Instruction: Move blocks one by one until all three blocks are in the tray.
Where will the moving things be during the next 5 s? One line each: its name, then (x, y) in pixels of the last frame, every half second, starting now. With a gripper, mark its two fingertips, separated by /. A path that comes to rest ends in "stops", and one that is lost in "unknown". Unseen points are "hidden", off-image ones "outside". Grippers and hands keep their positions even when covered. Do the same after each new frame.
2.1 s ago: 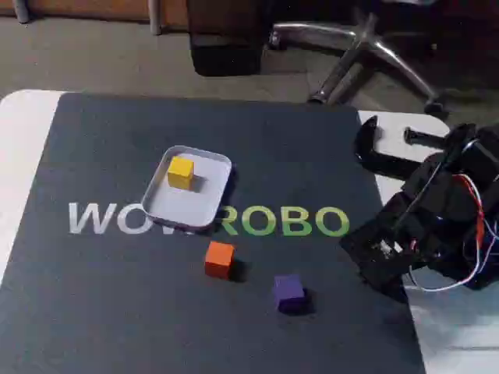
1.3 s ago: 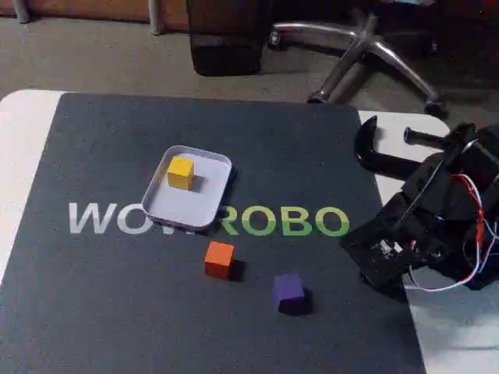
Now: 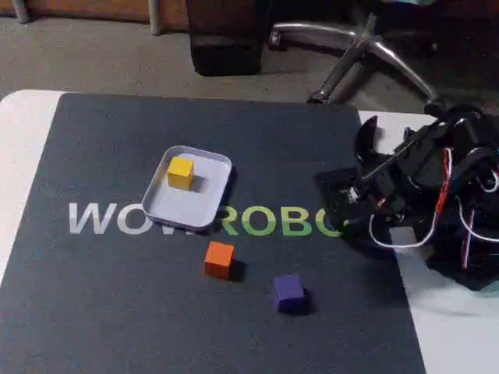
orange cube: (219, 260) (219, 260) (219, 260) (219, 260) (219, 260) (218, 261) (217, 263) (217, 265) (214, 261) (205, 245) (192, 207)
gripper: (336, 228)/(337, 231) (337, 190)/(342, 205) (326, 171)/(334, 190) (270, 196)/(274, 223) (245, 216)/(251, 250) (230, 244)/(236, 279) (209, 248)/(210, 284) (215, 240)/(215, 275) (216, 248)/(218, 277) (208, 246)/(208, 264) (199, 201)/(194, 218)

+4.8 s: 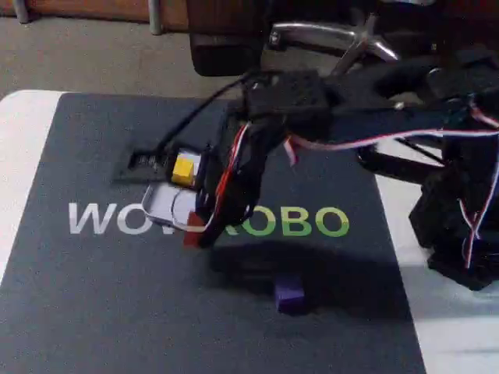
orange cube: (197, 231) (183, 171) (190, 183) (197, 196) stops
gripper: (201, 227)/(198, 245) (190, 170)/(182, 184) (193, 161)/(184, 175) (199, 162)/(191, 189) (284, 170)/(298, 203) (280, 204)/(305, 246) (279, 230)/(312, 270) (294, 234)/(332, 276) (260, 233)/(290, 282) (266, 232)/(290, 282) (258, 236)/(280, 288)

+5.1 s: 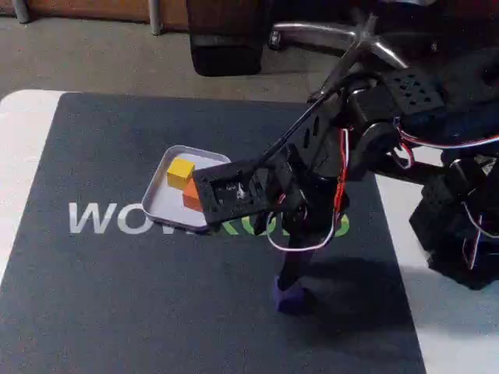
purple cube: (288, 294) (288, 294) (288, 294) (286, 289) (281, 278) (275, 267) (245, 224) (215, 179) (210, 164) (205, 150) (204, 154)
gripper: (255, 236)/(277, 289) (261, 232)/(281, 281) (276, 236)/(299, 284) (279, 255)/(306, 302) (273, 268)/(293, 303) (271, 261)/(279, 281) (237, 217)/(235, 238) (219, 164)/(209, 176) (204, 147)/(191, 159) (205, 138)/(192, 147) (206, 137)/(189, 148)

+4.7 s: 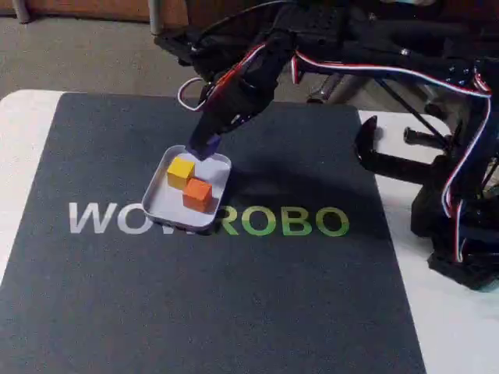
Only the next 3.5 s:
purple cube: (203, 144) (205, 160) (207, 173) stops
gripper: (206, 136)/(193, 145) (206, 136)/(186, 150) (210, 135)/(189, 150) (216, 135)/(198, 156) (281, 175)/(284, 210) (320, 213)/(334, 254) (350, 259)/(374, 297) (353, 265)/(379, 301)

